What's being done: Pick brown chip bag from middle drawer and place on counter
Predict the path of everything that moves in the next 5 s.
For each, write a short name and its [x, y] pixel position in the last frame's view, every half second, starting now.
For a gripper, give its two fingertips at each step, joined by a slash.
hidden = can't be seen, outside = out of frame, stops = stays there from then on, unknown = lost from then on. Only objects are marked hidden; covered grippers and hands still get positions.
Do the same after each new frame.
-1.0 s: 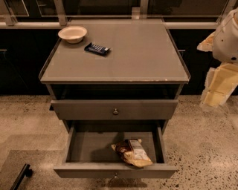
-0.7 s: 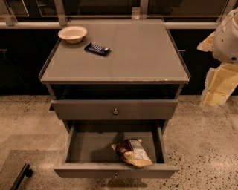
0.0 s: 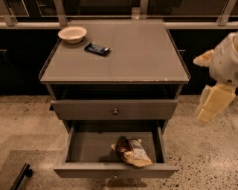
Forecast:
brown chip bag: [132, 153] [132, 153] [132, 153] [132, 153] [132, 153] [132, 153] [131, 153] [130, 153] [129, 154] [128, 154] [123, 149]
robot gripper: [194, 61]/[200, 124] [158, 103]/[159, 153] [133, 132]/[130, 174] [135, 131]/[129, 171] [137, 136]/[131, 174] [137, 143]/[130, 178] [135, 147]/[128, 174] [131, 151]/[127, 168] [129, 154]/[126, 165] [128, 154]/[125, 164] [123, 145]/[121, 153]

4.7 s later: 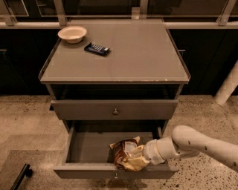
brown chip bag: [127, 154] [120, 146] [114, 139] [112, 133] [108, 118] [110, 107] [111, 95] [118, 81] [129, 65] [134, 54] [140, 45]
robot gripper: [128, 154]/[125, 163] [120, 141]/[119, 148] [113, 127]/[113, 133] [112, 121]/[113, 127] [111, 105]/[111, 112] [114, 93]/[115, 100] [118, 81]/[119, 88] [124, 64]/[126, 72] [134, 45]/[136, 53] [140, 35]/[142, 42] [147, 27]/[149, 34]

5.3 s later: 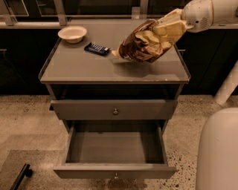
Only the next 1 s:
brown chip bag: [144, 42] [149, 41] [148, 42]
robot gripper: [150, 24]/[152, 32] [155, 24]/[157, 31] [154, 24]/[156, 31]

